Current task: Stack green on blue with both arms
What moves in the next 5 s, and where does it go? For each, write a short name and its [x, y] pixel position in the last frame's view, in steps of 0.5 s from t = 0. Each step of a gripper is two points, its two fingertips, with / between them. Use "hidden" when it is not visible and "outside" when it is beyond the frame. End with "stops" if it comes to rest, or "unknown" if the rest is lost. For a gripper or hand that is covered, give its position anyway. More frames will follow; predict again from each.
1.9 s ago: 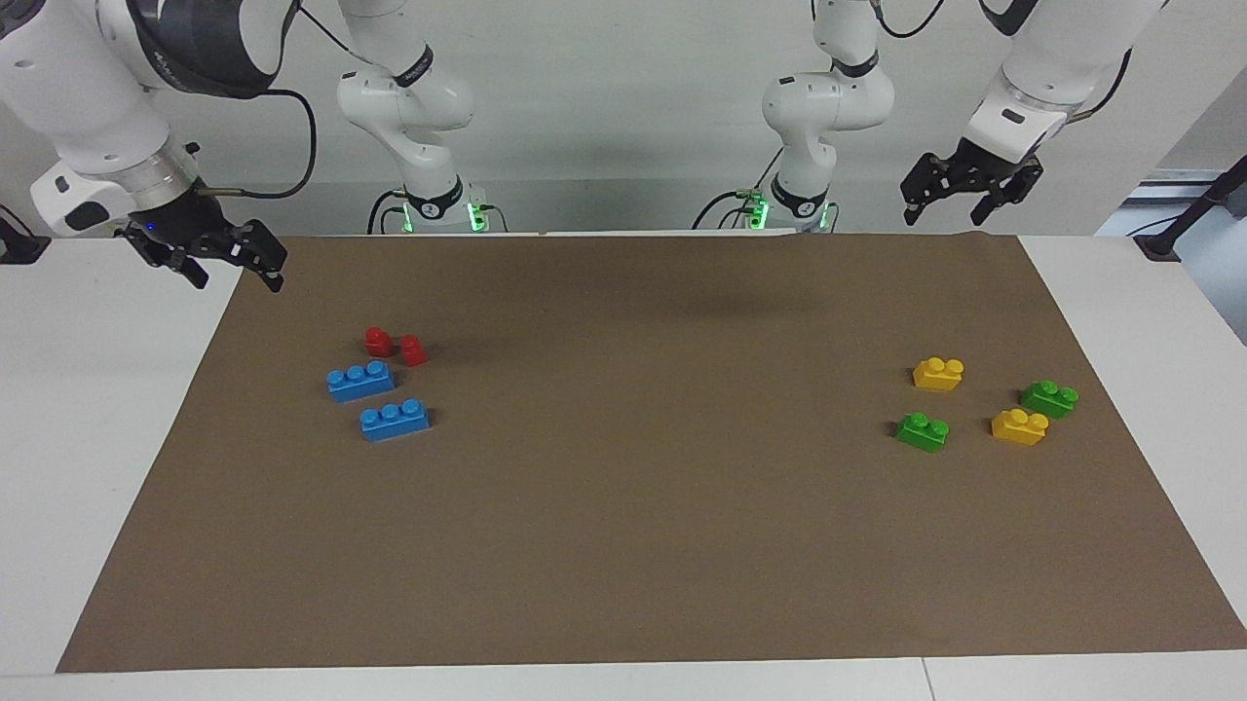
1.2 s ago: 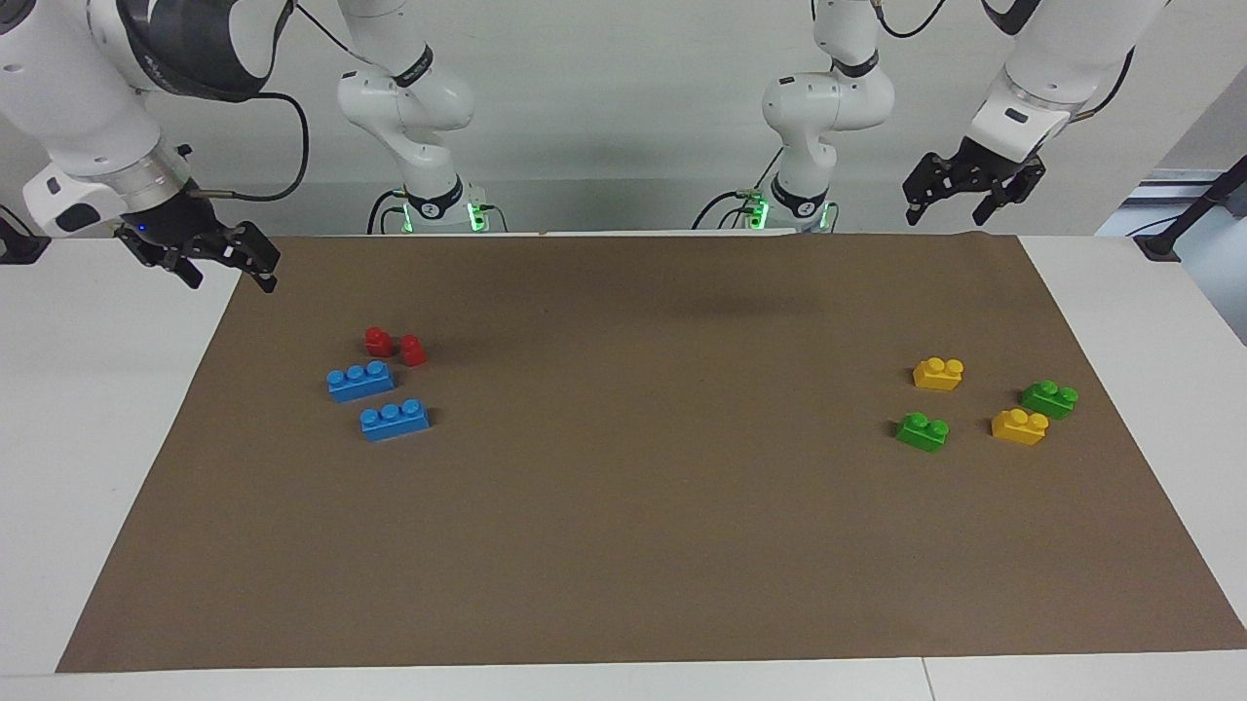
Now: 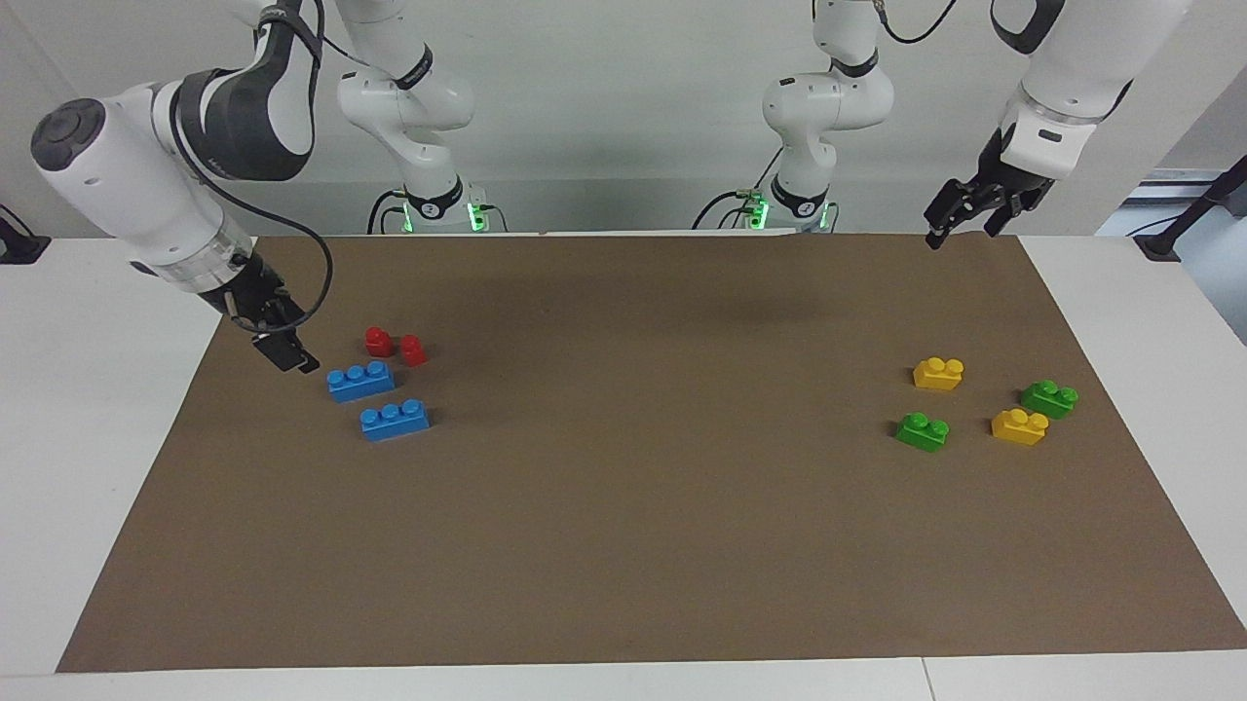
robot's left gripper: [938, 240]/[992, 229] [938, 296]/[974, 269] [938, 363]/[958, 326] [944, 411]/[953, 370] [948, 439]/[948, 395] [950, 455]/[947, 411] [942, 461]/[940, 418] [950, 460]/[947, 415] [948, 465]/[943, 420] stops
robot's right gripper: [298, 319]/[311, 365] [337, 353]/[335, 404] [356, 370]/[354, 421] [364, 385]/[365, 433] [367, 393]/[369, 441] [378, 398]/[381, 443] [381, 405]/[384, 449] [381, 406]/[384, 450] [380, 408]/[382, 448] [373, 410]/[373, 446] [377, 420]/[377, 437]

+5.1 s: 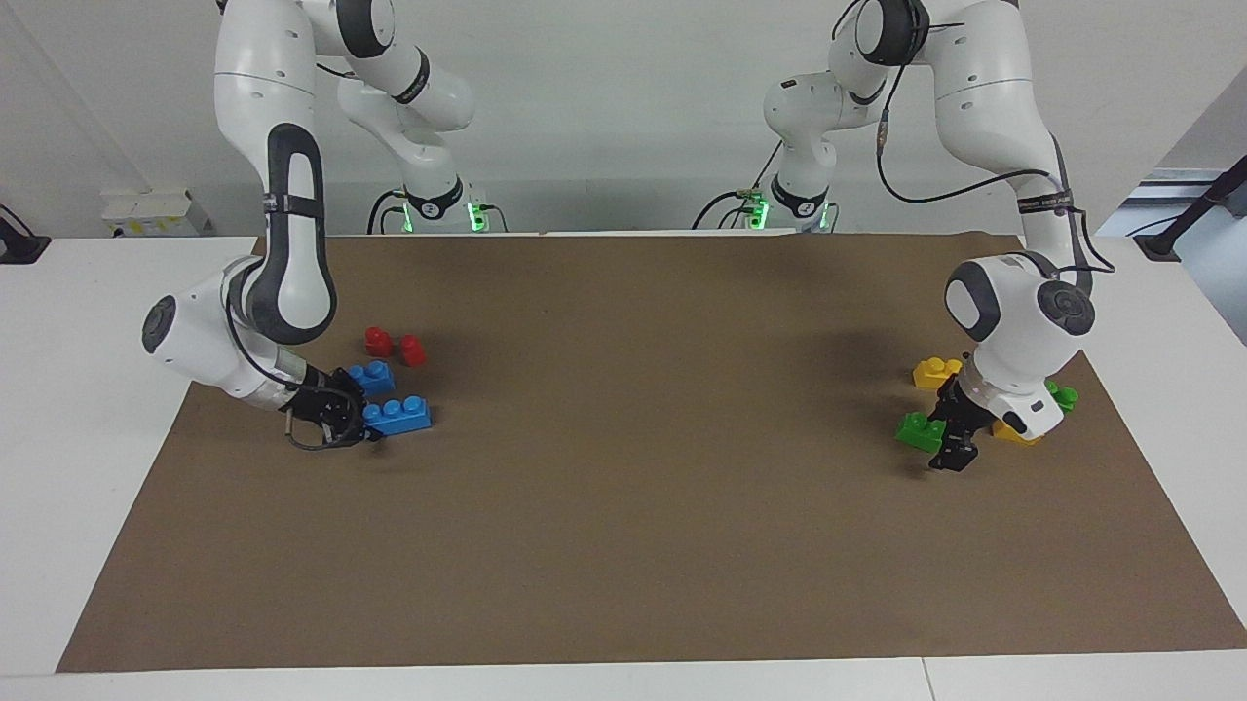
long blue brick: [397, 415] [407, 411] [488, 386] [569, 371] [590, 378] [604, 378] stops
green brick: [922, 430] [921, 431] [917, 425] [908, 402] [861, 372] [753, 346] [685, 332] [641, 331] [629, 343] [617, 359] [615, 363]
robot's left gripper: [941, 465]/[937, 424] [937, 456]/[935, 438] [930, 458]/[930, 441] [928, 417]/[926, 398] [858, 382]/[854, 363] [760, 366]/[757, 348] [700, 351]/[697, 335] [662, 349]/[660, 334] [650, 367]/[648, 352] [642, 377]/[639, 363] [637, 381]/[635, 366]
robot's right gripper: [379, 420]/[379, 437] [396, 415]/[398, 433] [474, 385]/[477, 404] [552, 377]/[555, 395] [572, 381]/[574, 398] [575, 382]/[576, 399] [584, 380]/[585, 396] stops

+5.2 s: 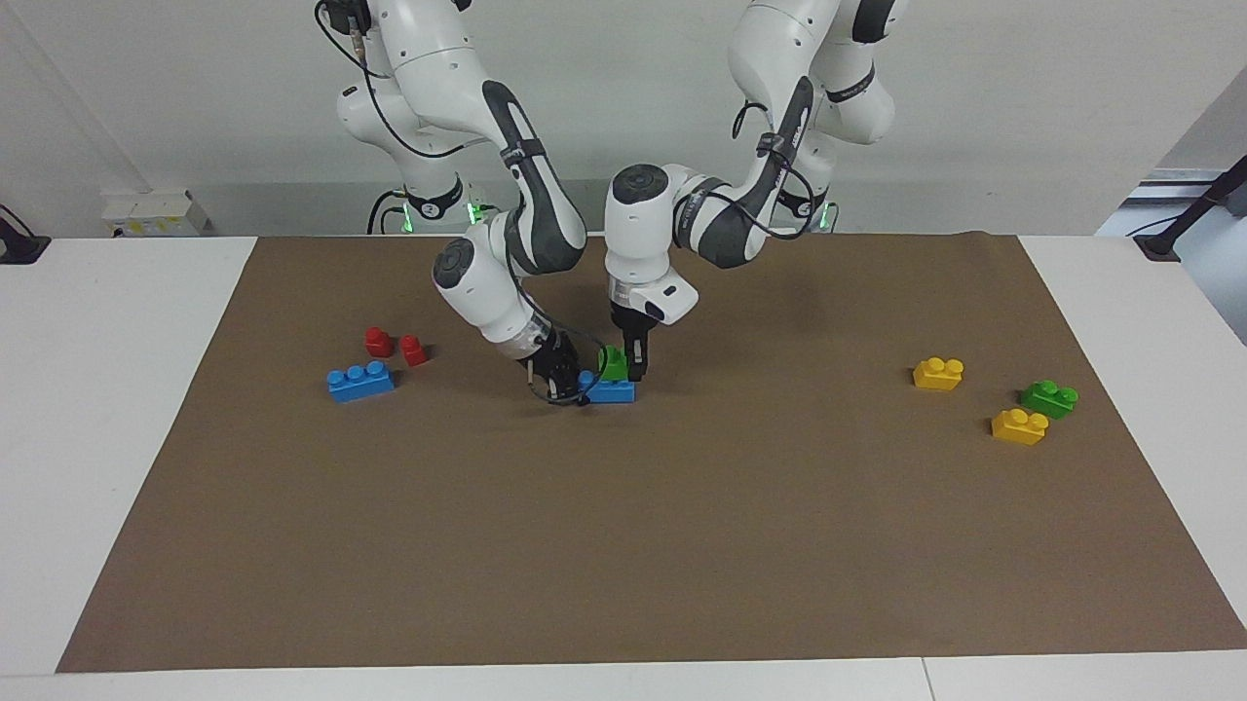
robot's left gripper: [636, 381]/[634, 367] [632, 386]/[630, 372] [632, 389]/[631, 375] [663, 413]/[658, 374] [755, 440]/[750, 397] [840, 444]/[846, 399] [886, 426]/[912, 386] [898, 387]/[945, 362] [905, 330]/[960, 315] [917, 271]/[976, 260] [914, 260]/[973, 252]
robot's right gripper: [585, 387]/[585, 403] [585, 387]/[585, 403] [585, 387]/[585, 403] [582, 387]/[582, 405] [564, 381]/[560, 420] [520, 387]/[520, 428] [477, 380]/[490, 418] [400, 365]/[436, 393] [343, 339]/[398, 351] [297, 308]/[361, 311] [289, 302]/[354, 305]

